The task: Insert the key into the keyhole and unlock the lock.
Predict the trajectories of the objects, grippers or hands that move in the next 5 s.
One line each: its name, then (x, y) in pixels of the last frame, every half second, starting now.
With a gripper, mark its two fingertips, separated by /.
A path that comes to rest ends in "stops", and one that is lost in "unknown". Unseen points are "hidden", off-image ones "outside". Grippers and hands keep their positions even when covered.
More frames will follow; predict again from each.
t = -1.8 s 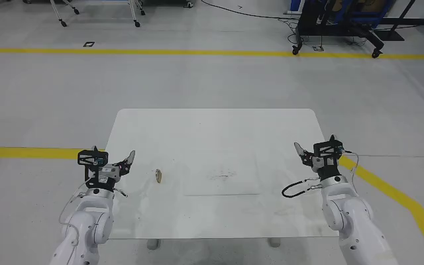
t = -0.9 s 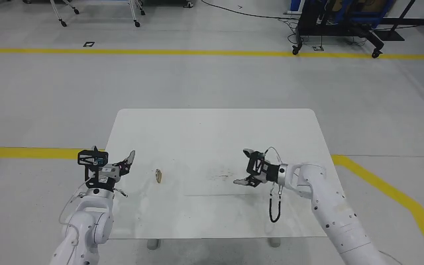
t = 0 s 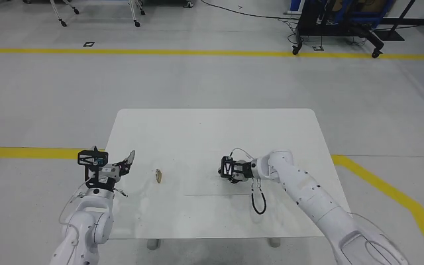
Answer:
small silver key: (223, 176) (226, 163) (234, 157) (232, 149) (224, 142) (217, 140) (210, 138) (206, 136) stops
robot's left gripper: (96, 147)/(138, 152) (96, 147)/(138, 152) (96, 147)/(138, 152) (117, 142)/(157, 152) (172, 127)/(190, 144) (190, 132)/(191, 149) (196, 136)/(190, 142) (202, 139)/(202, 139) stops
robot's right gripper: (219, 175)/(219, 175) (216, 168)/(216, 167) (236, 153)/(236, 152) (236, 146)/(236, 146) (231, 131)/(231, 131) (222, 127)/(222, 127) (212, 127)/(212, 127) (205, 126)/(205, 126) stops

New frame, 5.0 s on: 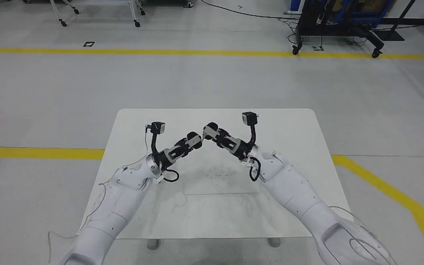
small silver key: (204, 137) (202, 136) (202, 135) (200, 134) (200, 134) (200, 134) (199, 134) (199, 133) (196, 133) (203, 146) (206, 151)
robot's left gripper: (201, 136)/(201, 137) (202, 138)/(202, 138) (202, 137)/(201, 139) (202, 137)/(202, 137) (192, 131)/(192, 131) (197, 135)/(194, 136) (199, 137)/(199, 137) (198, 135)/(198, 135) (191, 134)/(191, 134) (201, 150)/(201, 150) (205, 154)/(205, 154)
robot's right gripper: (204, 128)/(204, 128) (202, 128)/(202, 128) (202, 126)/(202, 126) (199, 126)/(199, 126) (202, 125)/(202, 125) (203, 125)/(203, 124) (201, 126)/(201, 126) (204, 130)/(202, 126) (206, 132)/(204, 126) (211, 161)/(216, 142) (209, 155)/(211, 148)

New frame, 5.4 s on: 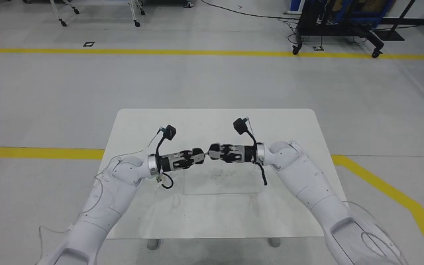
small silver key: (208, 154) (214, 148) (222, 140) stops
brass padlock: (158, 176) (158, 176) (158, 176) (158, 176) (158, 176) (159, 176) (159, 174) (159, 173) (163, 167) (174, 158) (181, 156)
robot's left gripper: (206, 155)/(206, 155) (203, 150)/(204, 153) (188, 137)/(187, 150) (146, 149)/(164, 169) (152, 166)/(177, 179) (160, 168)/(167, 172) (160, 171)/(164, 173) (159, 169)/(159, 169) (161, 163)/(161, 163) (177, 151)/(177, 151) (181, 154)/(181, 154)
robot's right gripper: (207, 154)/(208, 152) (210, 150)/(210, 150) (224, 140)/(224, 139) stops

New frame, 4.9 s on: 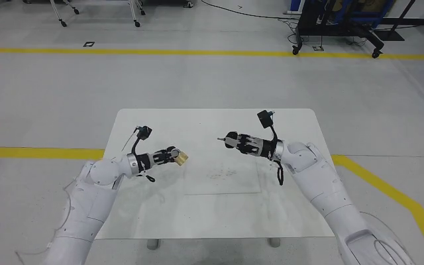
small silver key: (223, 139) (209, 132) (202, 129) (199, 129) (206, 128) (214, 128) (209, 133) (209, 135) (213, 134) stops
brass padlock: (180, 157) (189, 153) (190, 148) (186, 143) (191, 137) (197, 132) (200, 129) stops
robot's left gripper: (180, 152)/(180, 151) (192, 152)/(192, 152) (198, 143)/(198, 143) (192, 137)/(192, 137) (198, 137)/(198, 136) (202, 130)/(202, 130) (201, 125)/(201, 125) stops
robot's right gripper: (224, 139)/(224, 139) (207, 131)/(207, 131) (199, 130)/(199, 130) (200, 128)/(200, 128) (205, 124)/(205, 124) (217, 127)/(217, 127) (214, 129)/(214, 129) (207, 135)/(207, 136) (215, 134)/(215, 134) stops

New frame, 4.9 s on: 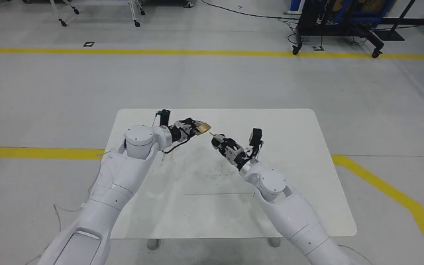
robot's right gripper: (215, 134)/(215, 135) (213, 135)/(213, 136) (213, 136)/(213, 136) (213, 135)/(213, 135) (211, 130)/(210, 137) (216, 124)/(207, 150) (217, 129)/(206, 150) (214, 130)/(209, 139) (211, 134)/(211, 134) (215, 135)/(214, 135) (214, 133)/(207, 146)

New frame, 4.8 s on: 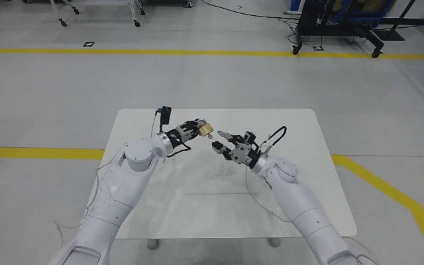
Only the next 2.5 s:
small silver key: (209, 135) (209, 136) (213, 135) (218, 136) (222, 155) (223, 168)
brass padlock: (205, 128) (205, 129) (207, 130) (210, 133) (216, 150) (218, 163)
robot's left gripper: (206, 122)/(206, 122) (206, 122)/(206, 122) (207, 123)/(207, 123) (206, 123)/(206, 123) (220, 149)/(221, 149) (209, 163)/(225, 161)
robot's right gripper: (219, 130)/(212, 144) (212, 133)/(208, 140) (212, 135)/(211, 136) (225, 124)/(214, 146) (293, 118)/(264, 137) (292, 116)/(264, 135)

